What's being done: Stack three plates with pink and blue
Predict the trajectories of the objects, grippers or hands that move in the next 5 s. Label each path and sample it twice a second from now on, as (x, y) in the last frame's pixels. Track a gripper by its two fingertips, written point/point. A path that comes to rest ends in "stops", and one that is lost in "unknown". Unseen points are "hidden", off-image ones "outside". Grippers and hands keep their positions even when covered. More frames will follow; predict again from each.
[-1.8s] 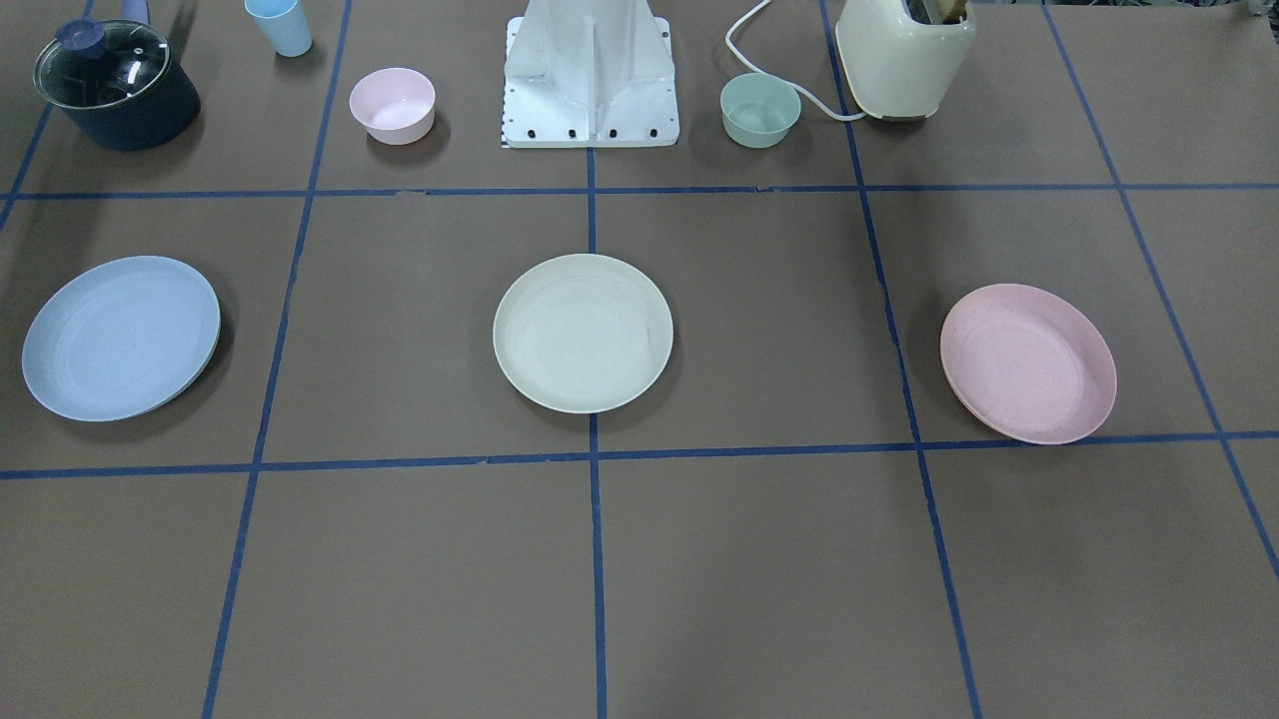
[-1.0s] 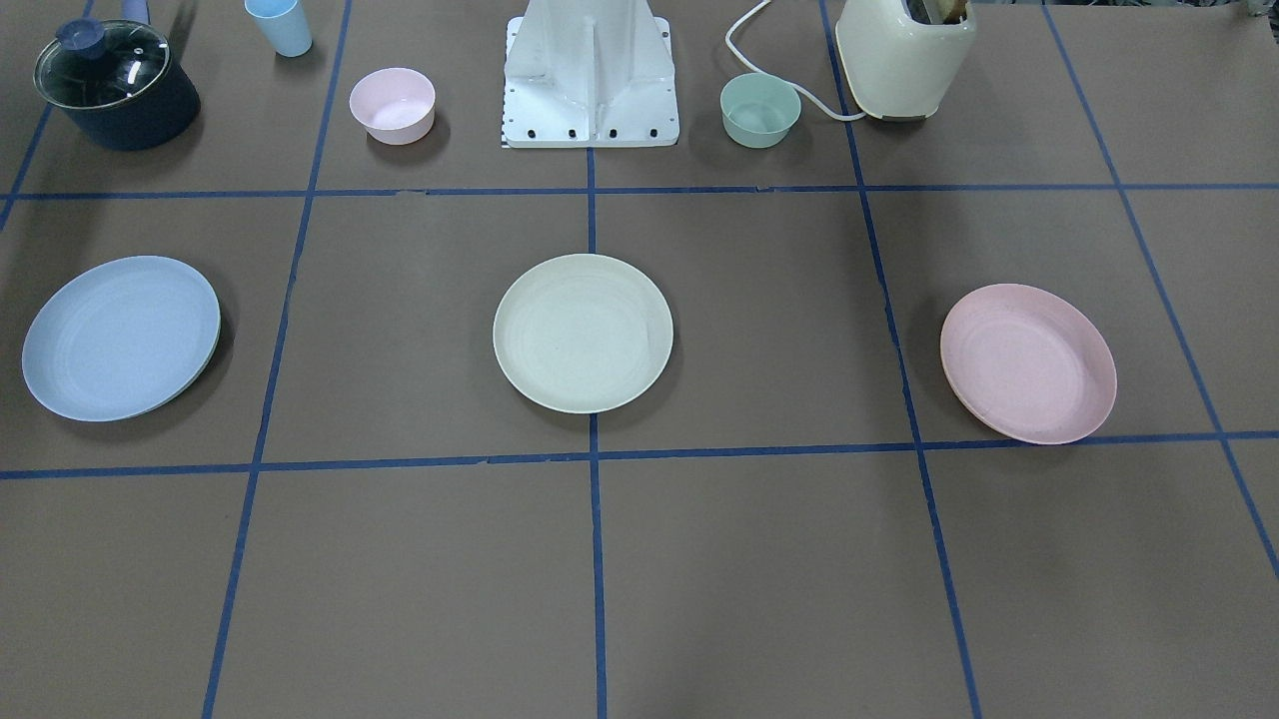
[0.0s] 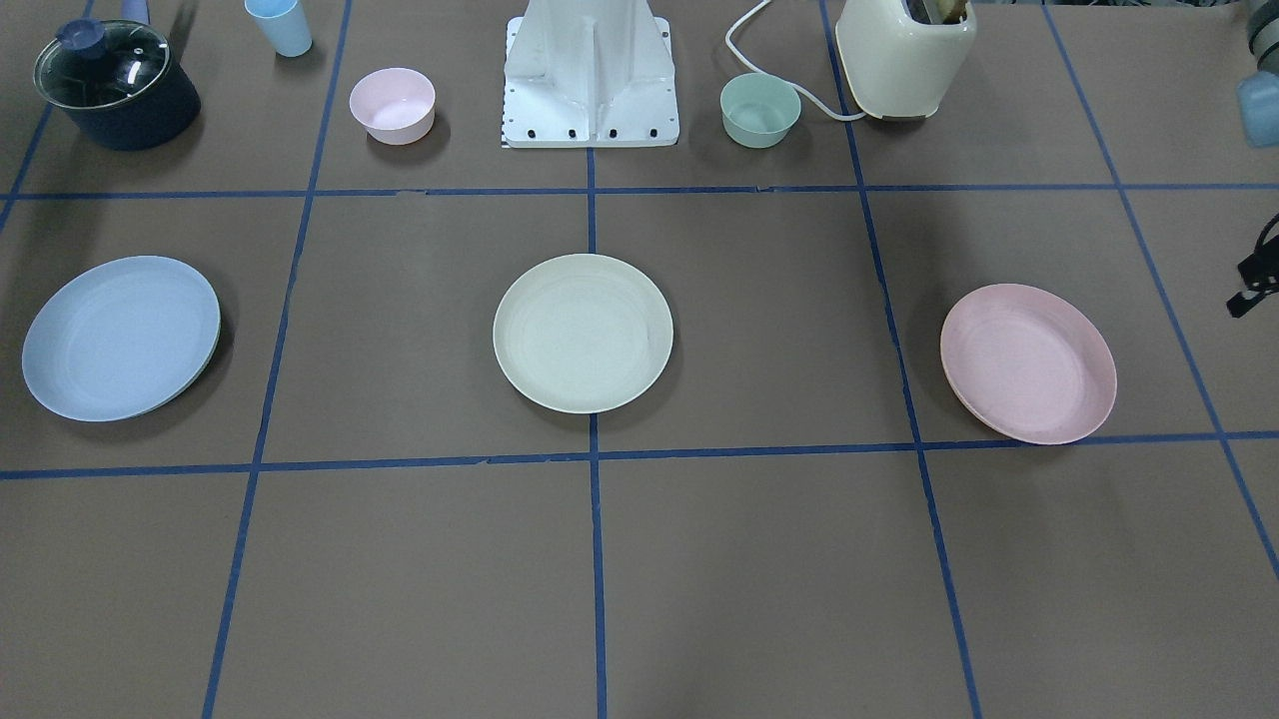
pink plate: (1027, 362) (1027, 362) (1027, 362) (1025, 360) (1019, 353) (1012, 347) (1003, 341) (993, 335) (968, 333) (917, 335) (866, 338)
robot's left gripper: outside/(1225, 315) (1136, 326)/(1081, 324) (1118, 332)/(1069, 334) (1102, 338)/(1060, 339) (1087, 342)/(1061, 343) (1080, 339)/(1069, 339) (1077, 337)/(1069, 336) (1067, 329)/(1062, 328) (1057, 316)/(1054, 315) (1012, 329)/(1009, 329) (941, 326)/(938, 326)
robot's right gripper: outside outside outside outside outside outside outside outside outside outside (24, 356)/outside

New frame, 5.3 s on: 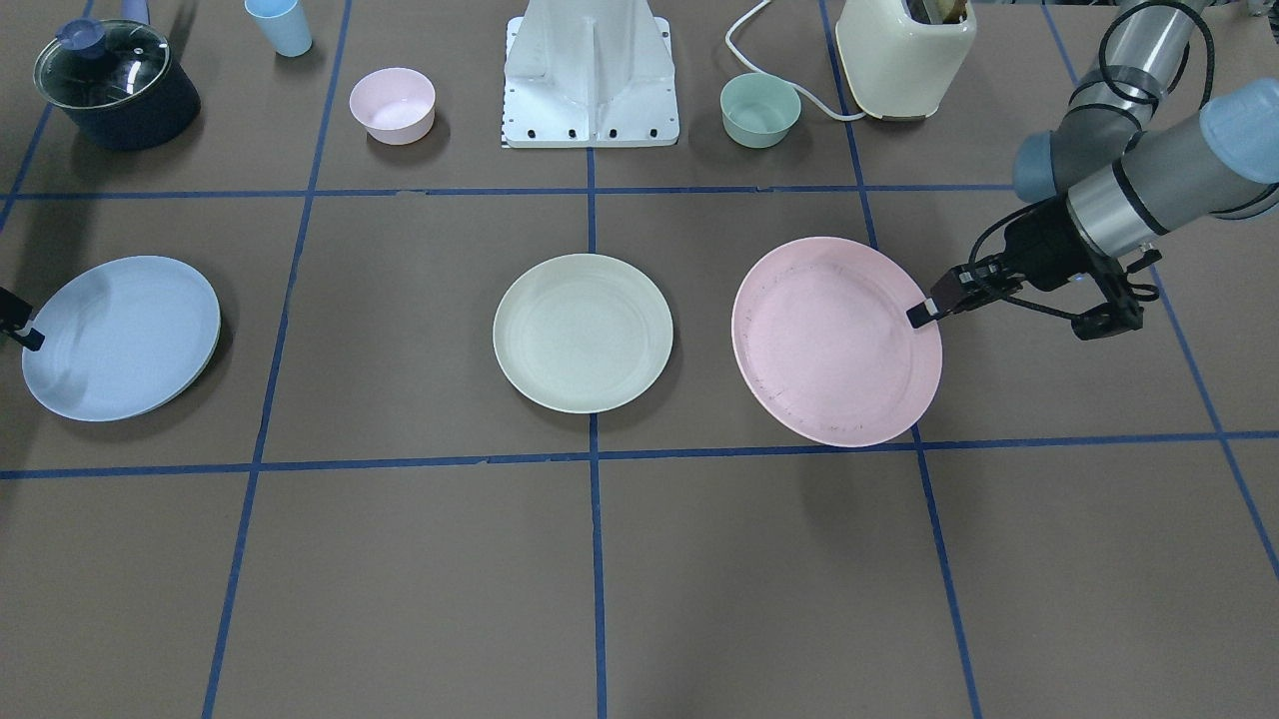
pink plate: (835, 340) (829, 340) (822, 340) (776, 339) (661, 315) (588, 306) (584, 321) stops
blue plate: (122, 337) (137, 330) (151, 323) (176, 318) (198, 320) (235, 318) (299, 310) (382, 308) (489, 312) (593, 316) (586, 322)
robot's left gripper: (913, 322)/(910, 322) (907, 321)/(904, 321) (901, 322)/(898, 322) (848, 321)/(845, 321) (727, 286)/(724, 286) (660, 291)/(657, 291) (689, 301)/(659, 303) (799, 317)/(741, 314) (940, 320)/(874, 311) (1020, 327)/(951, 315) (1023, 329)/(953, 317)
robot's right gripper: (48, 346)/outside (71, 343)/(23, 350) (76, 335)/(70, 336) (102, 321)/(99, 321) (124, 321)/(122, 321) (139, 316)/(137, 317) (183, 303)/(181, 304) (323, 317)/(320, 318) (478, 319)/(475, 320) (512, 311)/(509, 311) (500, 315)/(488, 316)

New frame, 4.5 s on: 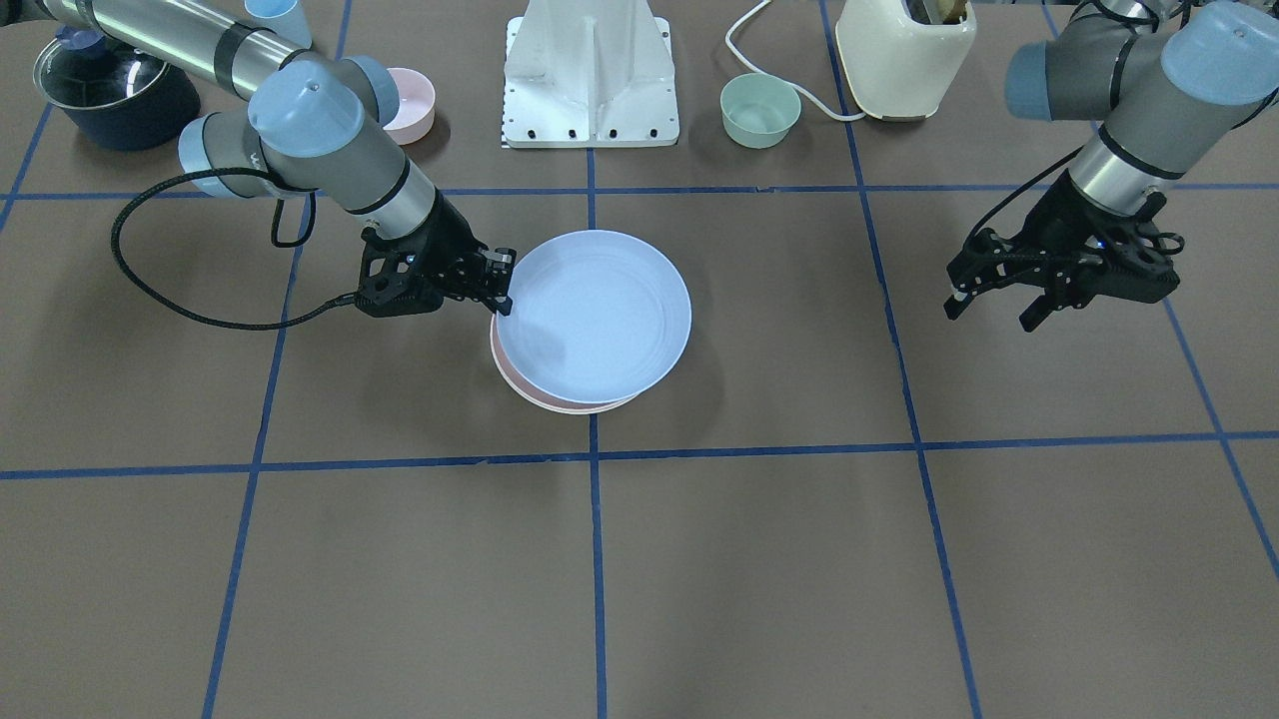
robot's left gripper: (1020, 327)/(950, 315) (1023, 329)/(953, 317) (1062, 334)/(987, 319) (1255, 350)/(1160, 329) outside outside outside outside stops
robot's right gripper: (512, 311)/(509, 311) (501, 315)/(489, 315) (462, 329)/(403, 329) (277, 339)/(192, 345) (32, 322)/outside outside outside outside outside stops

